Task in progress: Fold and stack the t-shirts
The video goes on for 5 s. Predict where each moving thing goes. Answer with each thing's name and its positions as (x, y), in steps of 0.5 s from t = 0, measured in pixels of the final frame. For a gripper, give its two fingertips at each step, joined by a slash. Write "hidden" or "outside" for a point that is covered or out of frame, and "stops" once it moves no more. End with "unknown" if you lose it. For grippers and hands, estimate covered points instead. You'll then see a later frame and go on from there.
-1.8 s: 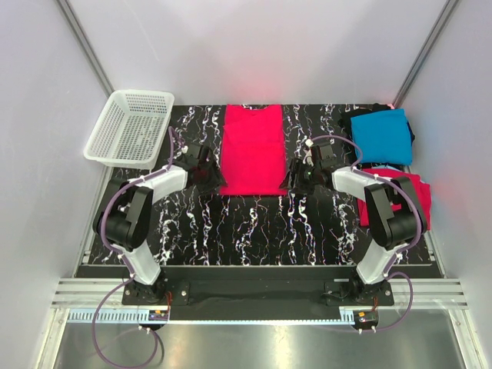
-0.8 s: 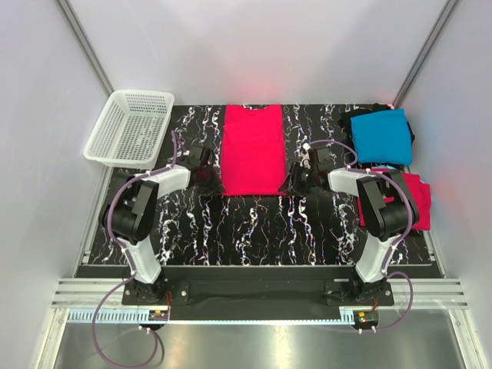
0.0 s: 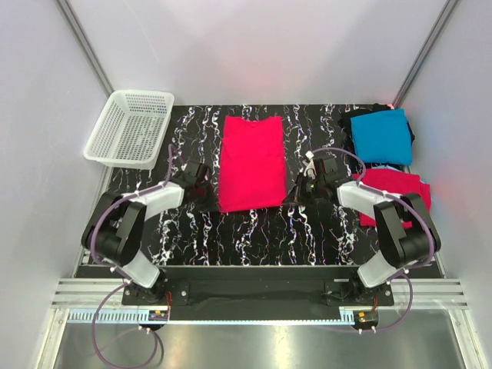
red t-shirt: (251, 164) (256, 176) (261, 188) (265, 196) (265, 187) (266, 178) (268, 166) (268, 153) (267, 145) stops
robot's left gripper: (221, 209)/(221, 209) (224, 225)/(224, 225) (225, 234)/(225, 234) (224, 234)/(224, 234) (234, 198)/(234, 198) (230, 177)/(230, 177) (240, 155)/(240, 155) (239, 140)/(239, 140) (234, 127)/(249, 121) (225, 142)/(245, 134) (243, 133)/(249, 131)
robot's right gripper: (285, 203)/(285, 203) (288, 228)/(288, 228) (299, 245)/(299, 245) (300, 234)/(300, 234) (299, 213)/(299, 213) (300, 174)/(300, 174) (302, 156)/(302, 156) (303, 140)/(303, 140) (295, 127)/(301, 128) (292, 130)/(301, 132) (292, 135)/(292, 135)

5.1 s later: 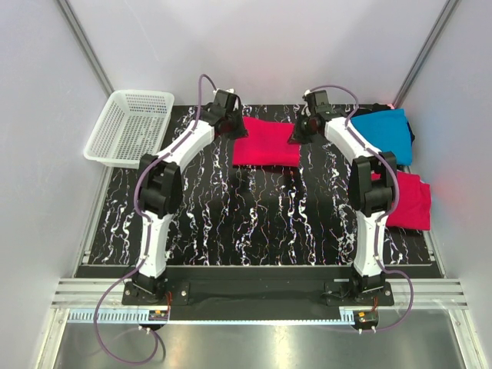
red t-shirt: (267, 143) (266, 144) (266, 144) (266, 145) (266, 145) (267, 145) (266, 152) (265, 174) (261, 194) stops
robot's left gripper: (247, 135)/(248, 135) (255, 145)/(255, 145) (247, 157)/(247, 157) (241, 160)/(241, 160) (237, 144)/(245, 141) (242, 158)/(249, 156) (238, 166)/(244, 164) (236, 201)/(241, 200) (224, 216)/(232, 215) (225, 186)/(237, 184) (220, 201)/(230, 197)
robot's right gripper: (290, 142)/(290, 142) (287, 151)/(287, 151) (289, 170)/(289, 170) (291, 170)/(291, 170) (289, 148)/(292, 149) (284, 158)/(288, 159) (285, 167)/(288, 168) (288, 194)/(291, 195) (295, 207)/(299, 208) (287, 178)/(301, 180) (291, 179)/(304, 182)

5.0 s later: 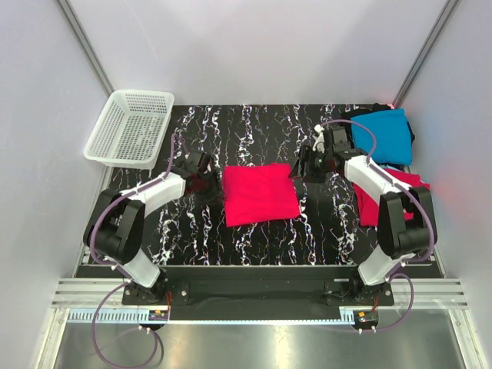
red t-shirt: (261, 194) (261, 194) (261, 194) (259, 196) (275, 191) (302, 184) (336, 181) (370, 181) (384, 183) (387, 187) (387, 188)
robot's left gripper: (218, 203)/(228, 199) (224, 196)/(233, 192) (223, 197)/(232, 193) (222, 196)/(231, 193) (211, 192)/(221, 187) (211, 192)/(221, 188) (211, 193)/(221, 188) stops
robot's right gripper: (290, 177)/(303, 180) (284, 184)/(295, 188) (279, 185)/(285, 189) (282, 192)/(282, 192) (294, 179)/(294, 179) (324, 172)/(324, 172) (362, 169)/(362, 169) (395, 167)/(395, 167) (415, 178)/(415, 178) (420, 191)/(423, 193) (424, 189)/(436, 196)

